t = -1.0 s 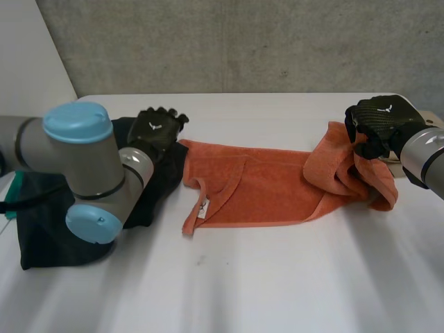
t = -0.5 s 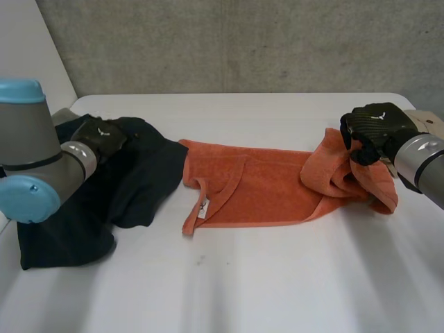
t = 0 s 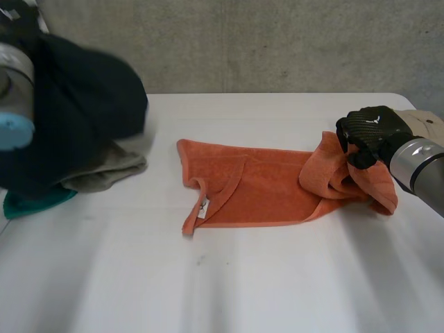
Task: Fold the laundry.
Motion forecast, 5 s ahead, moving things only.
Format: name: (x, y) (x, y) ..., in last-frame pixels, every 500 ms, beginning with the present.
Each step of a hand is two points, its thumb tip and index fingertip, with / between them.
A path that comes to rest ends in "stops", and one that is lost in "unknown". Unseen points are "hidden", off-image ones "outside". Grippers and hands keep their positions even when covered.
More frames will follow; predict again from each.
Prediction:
orange towel: (290, 185) (289, 183) (289, 182) (289, 182) (288, 184) (283, 171) (277, 109) (249, 122) (250, 145) (244, 149) (236, 148)
dark navy garment: (66, 112) (66, 124) (67, 136) stops
left black-gloved robot hand: (36, 40)/(42, 31) (91, 115)/(115, 84) (146, 190)/(188, 136) (168, 221)/(211, 186) (180, 198)/(194, 184) (131, 144)/(138, 128) (119, 57)/(123, 42) (123, 101)/(126, 92) (129, 120)/(129, 109) (129, 117)/(130, 107) (121, 96)/(123, 85)
right black-gloved robot hand: (350, 159)/(345, 151) (348, 153)/(343, 145) (347, 147)/(342, 139) (345, 151)/(340, 143) (358, 162)/(352, 154) (396, 166)/(387, 155) (402, 56)/(398, 39) (366, 122)/(359, 105) (369, 156)/(348, 116) (366, 171)/(338, 128) (316, 179)/(280, 154)

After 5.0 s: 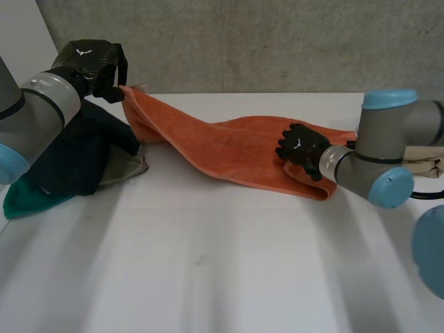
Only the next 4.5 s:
orange towel: (236, 148) (237, 151) (257, 207) (258, 59) (243, 116) (249, 180) (256, 205) (257, 194) stops
dark navy garment: (67, 139) (67, 139) (67, 139) (67, 139) (67, 139) (57, 145) (63, 144) stops
left black-gloved robot hand: (121, 96)/(123, 85) (118, 109)/(119, 99) (97, 204)/(112, 191) outside (99, 87)/(101, 75) (86, 207)/(97, 193) (90, 189)/(97, 171) (102, 171)/(109, 152) (123, 178)/(137, 143) (137, 182)/(153, 138)
right black-gloved robot hand: (316, 179)/(280, 154) (358, 160)/(341, 148) (418, 210)/(402, 200) outside (386, 103)/(380, 89) (416, 199)/(405, 187) (416, 190)/(407, 172) (400, 165)/(390, 145) (371, 171)/(356, 134) (354, 174)/(335, 128)

